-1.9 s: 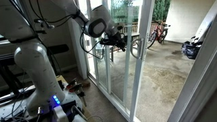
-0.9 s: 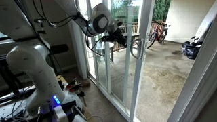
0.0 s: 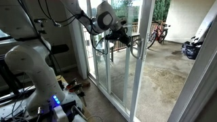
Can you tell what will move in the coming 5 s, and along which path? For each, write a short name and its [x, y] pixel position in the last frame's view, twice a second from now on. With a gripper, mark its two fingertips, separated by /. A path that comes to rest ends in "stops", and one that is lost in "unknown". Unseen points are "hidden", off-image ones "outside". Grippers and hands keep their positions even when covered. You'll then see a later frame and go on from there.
gripper: [130, 47]/[130, 47] [130, 47]/[129, 47] [130, 47]/[129, 47] [130, 47]/[129, 47] [130, 47]/[128, 47] [130, 47]/[127, 47] [130, 47]/[126, 47] [128, 47]/[128, 47] [129, 42]/[129, 42] [134, 44]/[134, 44] [132, 46]/[132, 46]

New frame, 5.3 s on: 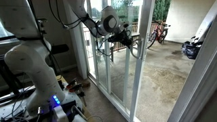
sliding glass door: [118, 51] [118, 51] [119, 51] [121, 52] [124, 52] [128, 53] [134, 55] [140, 56] [145, 57] [148, 57] [148, 57]
gripper: [131, 48]/[130, 48] [131, 48]/[130, 48] [132, 47]/[132, 47] [134, 48]/[134, 48] [139, 48]/[138, 48] [144, 50]/[143, 50] [150, 52]/[150, 51] [159, 54]/[158, 54] [167, 57]/[166, 56] [170, 58]/[169, 57] [170, 58]/[169, 58]

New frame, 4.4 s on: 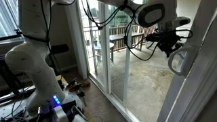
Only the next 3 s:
gripper: [170, 58]/[169, 57] [170, 58]/[169, 58] [162, 65]/[161, 65] [142, 67]/[142, 67] [135, 68]/[135, 68] [127, 66]/[127, 66] [125, 65]/[125, 65]

